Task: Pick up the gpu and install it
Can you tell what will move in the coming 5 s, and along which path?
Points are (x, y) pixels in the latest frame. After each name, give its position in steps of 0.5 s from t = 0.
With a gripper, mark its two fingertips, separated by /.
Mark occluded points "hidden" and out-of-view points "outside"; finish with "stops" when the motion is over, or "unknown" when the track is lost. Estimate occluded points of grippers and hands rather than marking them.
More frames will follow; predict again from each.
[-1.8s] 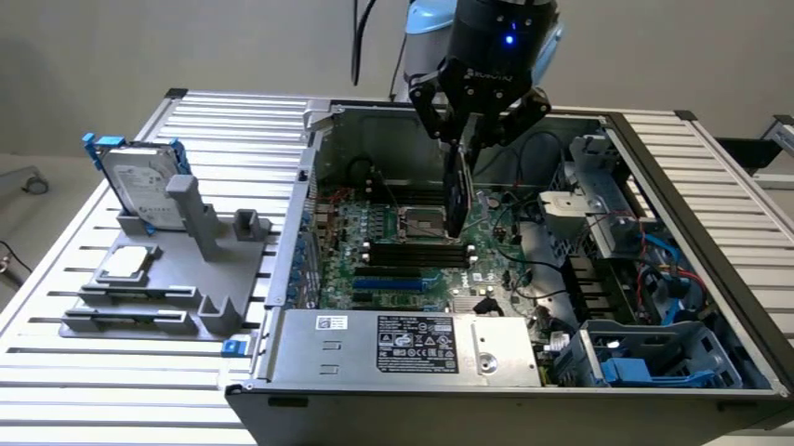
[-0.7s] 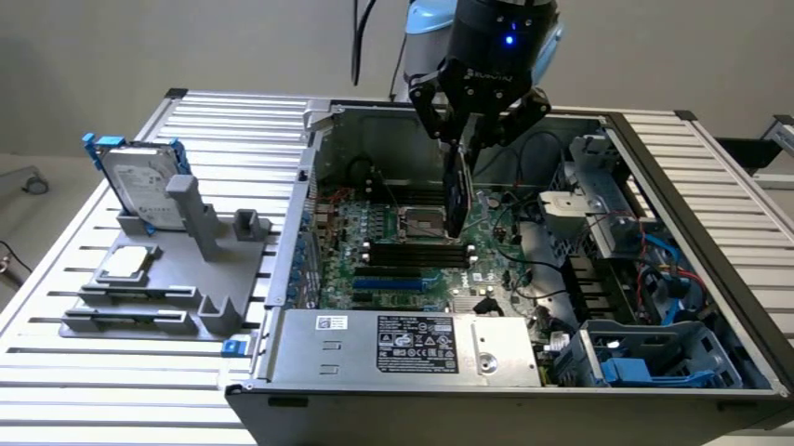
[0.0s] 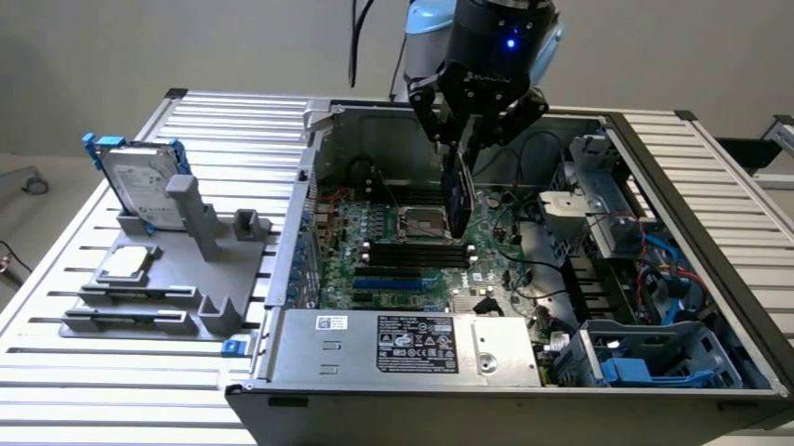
graphics card with black cooler: (458, 186) (457, 187) (456, 188) (455, 189) (454, 191) (453, 192) (452, 192) (450, 193) stops
gripper: (462, 167)/(447, 167) (461, 169)/(447, 169) (460, 171)/(446, 172) (459, 173)/(446, 175) (458, 176)/(446, 179) (457, 177)/(445, 181) (457, 179)/(445, 183) (456, 179)/(445, 185) stops

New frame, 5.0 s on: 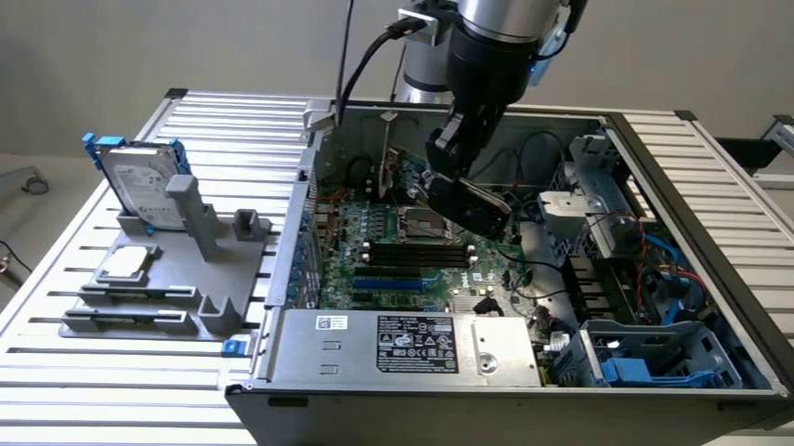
graphics card with black cooler: (445, 196) (445, 197) (444, 198) (444, 198) (443, 199) (443, 200) (442, 201) (440, 202) (427, 203) (421, 205) (415, 208)
gripper: (452, 182)/(445, 190) (452, 184)/(446, 192) (451, 185)/(446, 194) (450, 187)/(447, 196) (449, 188)/(447, 198) (448, 190)/(448, 199) (448, 191)/(448, 201) (446, 192)/(448, 202) (433, 192)/(435, 203) (425, 195)/(427, 205) (420, 197)/(421, 207)

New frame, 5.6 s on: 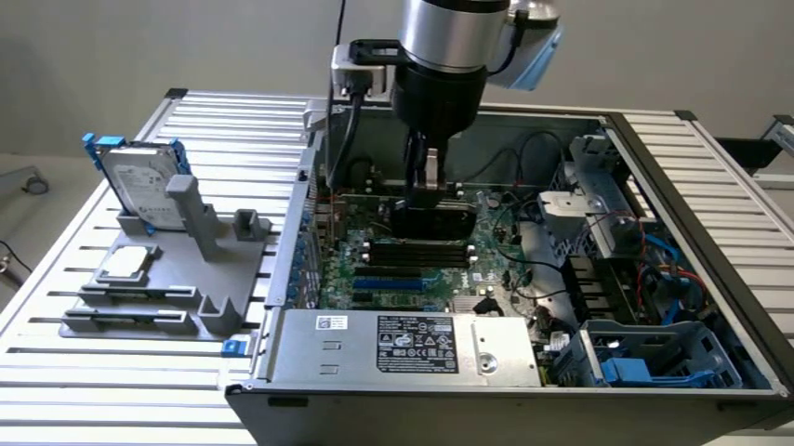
graphics card with black cooler: (404, 217) (401, 223) (398, 229) (395, 234) (393, 238) (392, 242) (390, 245) (389, 248) stops
gripper: (411, 205)/(412, 216) (408, 215)/(410, 226) (406, 220)/(407, 231) (402, 223)/(403, 235) (400, 227)/(401, 238) (399, 230)/(399, 241) (397, 234)/(398, 246) (396, 238)/(397, 249) stops

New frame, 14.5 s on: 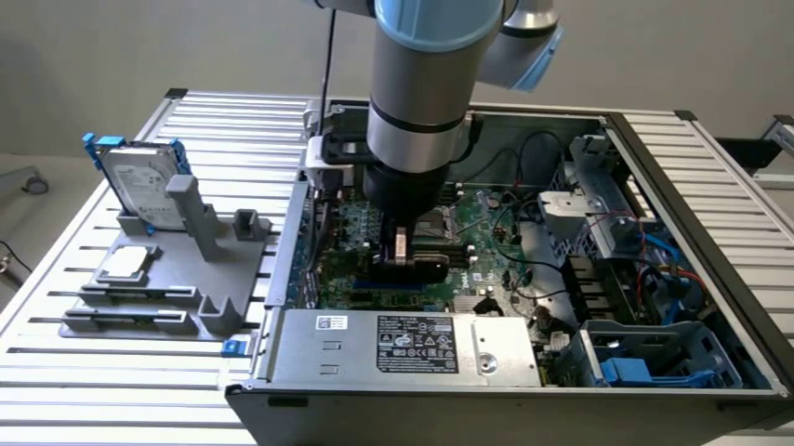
gripper: (388, 257)/(389, 269) (388, 258)/(389, 270) (388, 258)/(389, 270) (388, 258)/(388, 270) (387, 258)/(387, 270) (387, 258)/(387, 270) (387, 258)/(387, 270) (387, 253)/(388, 275) (387, 244)/(388, 270) (387, 235)/(388, 261) (387, 230)/(387, 256)

